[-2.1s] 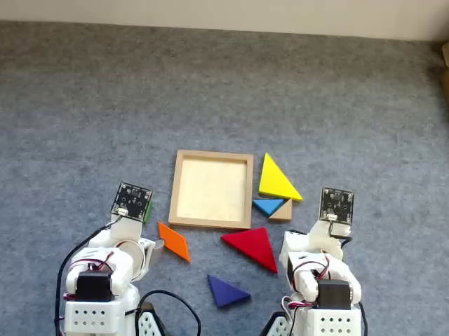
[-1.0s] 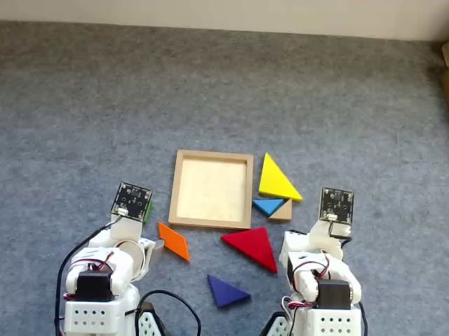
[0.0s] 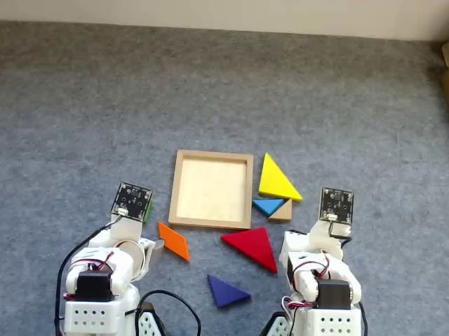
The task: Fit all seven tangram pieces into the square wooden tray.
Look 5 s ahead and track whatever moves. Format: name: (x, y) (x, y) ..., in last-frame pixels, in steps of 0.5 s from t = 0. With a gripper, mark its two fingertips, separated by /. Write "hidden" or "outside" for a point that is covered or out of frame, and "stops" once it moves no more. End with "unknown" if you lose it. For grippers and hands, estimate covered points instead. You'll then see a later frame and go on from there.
right gripper: (310, 242)/(317, 243) (312, 242)/(319, 243) (326, 223)/(332, 223) (329, 191)/(335, 190) (312, 176)/(319, 175) (294, 167)/(304, 165) (276, 179)/(291, 173) (264, 187)/(285, 177) (262, 189)/(289, 175) stops

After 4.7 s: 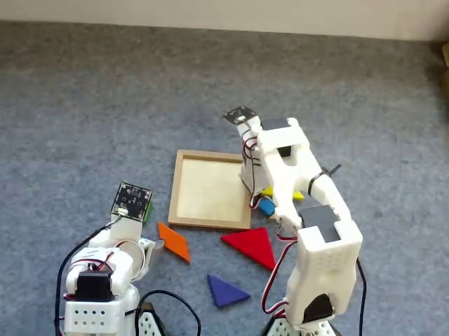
yellow large triangle: (277, 181) (277, 181) (278, 182) (279, 176) (273, 165) (251, 175) (234, 184) (235, 187) (237, 190) (232, 191) (230, 191)
right gripper: (261, 191)/(289, 174) (260, 192)/(288, 175) (261, 191)/(286, 178) (262, 184)/(287, 173) (256, 171)/(281, 161) (235, 177)/(261, 172) (219, 182)/(245, 181) (219, 183)/(246, 185) (219, 186)/(250, 188) (215, 190)/(246, 187) (213, 192)/(245, 186)

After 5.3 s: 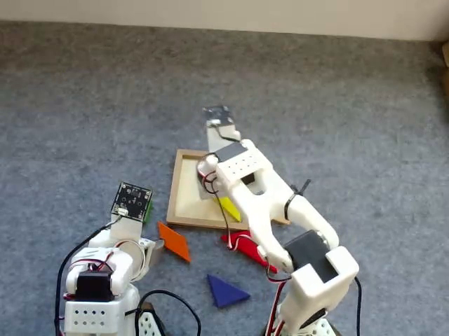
right gripper: (214, 192)/(247, 186) (229, 190)/(257, 186) (234, 205)/(261, 197) (240, 221)/(264, 208) (244, 239)/(268, 222) (243, 260)/(270, 239) (243, 260)/(271, 237) (243, 260)/(270, 236) (243, 260)/(269, 235) (244, 259)/(266, 236) (243, 256)/(264, 235)

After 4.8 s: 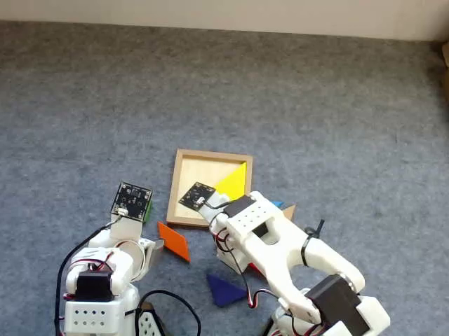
red large triangle: (255, 251) (251, 241) (241, 210) (223, 177) (212, 181) hidden hidden (206, 206) (207, 206) (208, 210) (210, 213)
right gripper: (244, 258)/(265, 237) (241, 249)/(262, 227) (230, 220)/(254, 195) (211, 190)/(238, 154) (201, 198)/(225, 164) (208, 209)/(232, 176) (215, 219)/(240, 186) (217, 220)/(248, 184) (216, 214)/(240, 189) (213, 215)/(233, 195) (210, 216)/(226, 202)

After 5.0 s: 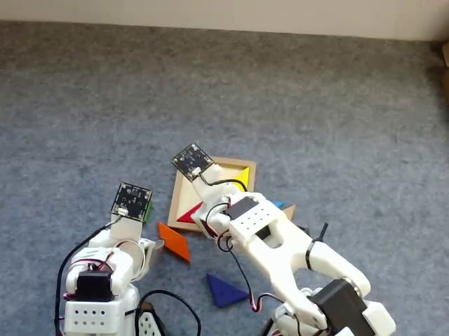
light blue small triangle: (269, 207) hidden hidden (269, 207) (269, 207) (269, 206) (271, 204) (274, 201) (279, 196) (281, 192) hidden
right gripper: (210, 216)/(226, 202) (222, 212)/(235, 200) (254, 199)/(269, 192) (262, 197)/(280, 191) (264, 200)/(284, 195) (262, 207)/(282, 196) (262, 209)/(281, 197) (266, 205)/(281, 196) (271, 199)/(286, 191) (268, 189)/(283, 180) (253, 176)/(266, 165)

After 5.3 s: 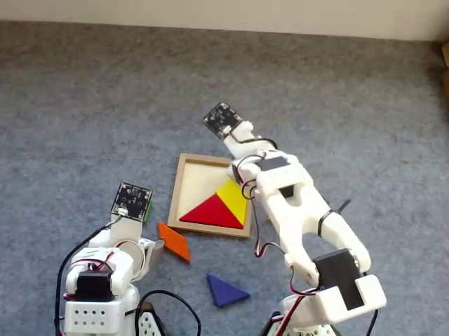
light blue small triangle: hidden hidden hidden hidden (223, 172) (212, 174) (212, 174) (212, 173) (212, 172) (211, 169) hidden
right gripper: (243, 173)/(255, 162) (239, 176)/(252, 164) (235, 178)/(248, 167) (230, 181)/(242, 169) (220, 181)/(234, 167) (220, 180)/(239, 164) (220, 170)/(239, 156) (214, 177)/(231, 165) (216, 180)/(229, 171) (212, 174)/(225, 164) (199, 165)/(214, 154)

